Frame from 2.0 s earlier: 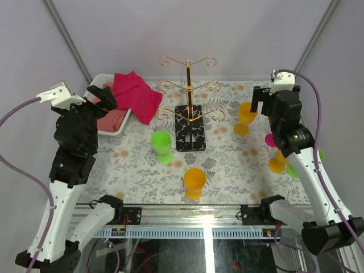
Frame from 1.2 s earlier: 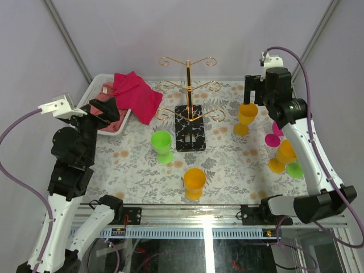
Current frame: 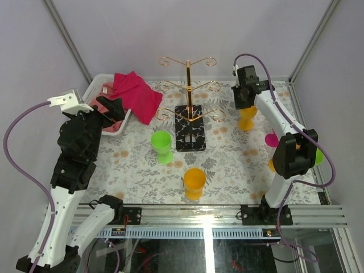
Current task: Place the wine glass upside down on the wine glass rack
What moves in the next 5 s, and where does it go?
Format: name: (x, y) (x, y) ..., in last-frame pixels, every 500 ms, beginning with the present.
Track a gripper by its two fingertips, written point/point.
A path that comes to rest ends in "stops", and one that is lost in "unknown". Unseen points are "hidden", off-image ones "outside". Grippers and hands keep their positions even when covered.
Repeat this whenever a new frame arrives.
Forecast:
orange plastic wine glass: (247, 114) (255, 78) (237, 49) (177, 54) (156, 67) (149, 74) (146, 80) (144, 83) (145, 82) (133, 78) (123, 81)
robot's left gripper: (100, 104)/(123, 98) (115, 89)/(136, 82) (133, 75)/(141, 56) (146, 83)/(141, 63) (144, 80)/(139, 66) (142, 74)/(138, 68) (139, 73)/(137, 69) (138, 75)/(136, 71) (136, 71)/(136, 70) (120, 56)/(120, 56) (110, 65)/(111, 65)
robot's right gripper: (240, 108)/(240, 108) (249, 73)/(249, 73) (228, 44)/(228, 44) (176, 67)/(176, 67) (156, 82)/(156, 82) (149, 90)/(149, 90) (142, 97)/(142, 97) (141, 99)/(141, 99) (141, 101)/(144, 97) (154, 109)/(163, 98) (176, 103)/(186, 95)

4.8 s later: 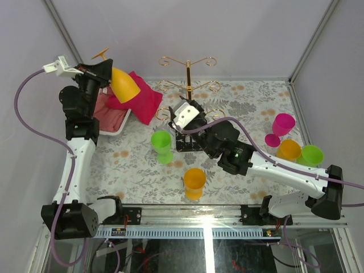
orange plastic wine glass: (121, 81) (129, 82) (138, 84) (147, 85) (160, 84) (166, 80) (169, 75) (166, 76) stops
robot's left gripper: (109, 59)/(110, 58) (116, 71)/(117, 71) (138, 70)/(139, 70) (146, 69)/(147, 70) (161, 69)/(161, 70) (166, 66)/(166, 67) (167, 62)/(167, 62) (160, 62)/(161, 62) (160, 65)/(161, 65) (159, 67)/(169, 73) (140, 75)/(157, 80)
robot's right gripper: (169, 106)/(179, 96) (193, 92)/(202, 86) (205, 77)/(213, 73) (206, 73)/(214, 69) (201, 74)/(209, 70) (201, 73)/(209, 69) (204, 68)/(212, 63) (203, 68)/(211, 63) (202, 69)/(210, 64) (203, 73)/(213, 67) (199, 76)/(219, 64)

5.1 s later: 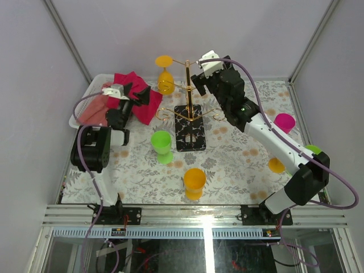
pink plastic wine glass: (280, 129) (280, 129) (280, 129) (280, 130) (279, 131) (277, 108) (272, 61) (205, 44) (167, 58) (149, 69) (142, 72)
robot's left gripper: (130, 81)/(147, 84) (112, 76)/(132, 75) (109, 85)/(130, 83) (109, 89)/(130, 86) (109, 91)/(130, 88) (108, 92)/(128, 86) (113, 83)/(126, 70) (117, 80)/(122, 63) (120, 76)/(116, 57) (124, 75)/(118, 60) (129, 73)/(125, 62)
robot's right gripper: (201, 77)/(221, 66) (226, 64)/(251, 58) (255, 111)/(277, 111) (265, 121)/(284, 122) (268, 125)/(278, 125) (277, 115)/(277, 115) (274, 56)/(274, 56) (200, 49)/(200, 49) (162, 70)/(162, 70) (143, 83)/(143, 83) (134, 92)/(134, 92)

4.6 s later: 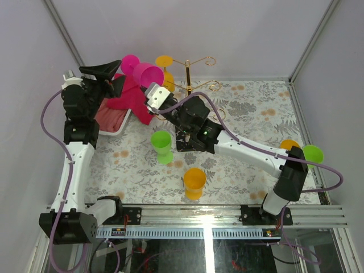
pink plastic wine glass: (143, 72) (141, 72) (139, 74) (138, 78) (138, 80) (140, 81) (132, 80) (118, 83) (123, 99) (134, 103) (147, 103)
robot's left gripper: (125, 74)/(120, 61) (130, 74)/(126, 62) (132, 78)/(129, 65) (133, 76)/(131, 69) (132, 72)/(131, 69) (134, 70)/(133, 68) (119, 63)/(119, 61) (108, 62)/(109, 61) (116, 89)/(117, 89) (141, 91)/(142, 91) (147, 90)/(149, 91)
robot's right gripper: (140, 87)/(140, 87) (134, 91)/(134, 91) (134, 89)/(134, 89) (134, 93)/(134, 93) (135, 95)/(135, 95) (136, 99)/(139, 95) (147, 95)/(156, 83) (166, 56)/(184, 44) (214, 65)/(232, 60) (224, 70)/(244, 65) (229, 69)/(249, 64)

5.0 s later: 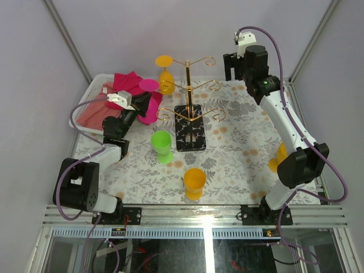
pink plastic wine glass: (148, 103) (159, 100) (170, 97) (172, 94) (169, 91) (164, 94) (165, 96) (167, 98) stops
robot's left gripper: (149, 91)/(151, 92) (162, 93)/(164, 94) (169, 89)/(171, 90) (170, 84)/(171, 85) (165, 82)/(167, 83) (158, 86)/(160, 86) (164, 86)/(165, 87) (161, 84)/(172, 91) (148, 90)/(163, 95) (128, 100)/(146, 98) (134, 121)/(151, 122)
robot's right gripper: (229, 69)/(249, 64) (230, 69)/(251, 63) (233, 69)/(254, 62) (235, 69)/(256, 62) (234, 70)/(255, 64) (234, 70)/(254, 63) (233, 69)/(254, 64) (233, 70)/(254, 63) (233, 71)/(254, 65) (235, 75)/(256, 69) (241, 75)/(263, 71)

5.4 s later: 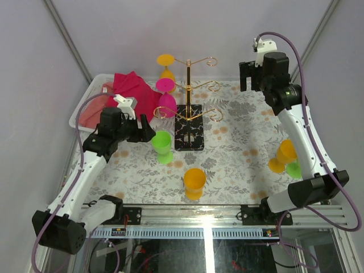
green plastic wine glass: (162, 146) (154, 138) (146, 130) (134, 116) (124, 89) (141, 70) (149, 63) (149, 60) (157, 63) stops
robot's left gripper: (142, 132)/(156, 133) (148, 137)/(154, 137) (148, 138)/(148, 138) (120, 111)/(121, 111) (111, 87)/(112, 87) (125, 70)/(126, 70) (131, 71)/(131, 72) (132, 72)/(132, 72) (141, 74)/(142, 74) (142, 73)/(143, 73) (135, 74)/(148, 74)
robot's right gripper: (244, 80)/(267, 76) (245, 80)/(268, 76) (245, 80)/(268, 76) (240, 80)/(262, 76) (219, 74)/(237, 73) (188, 64)/(199, 65) (169, 54)/(177, 56) (165, 47)/(170, 49) (163, 48)/(167, 51) (163, 46)/(164, 46) (163, 47)/(163, 47)

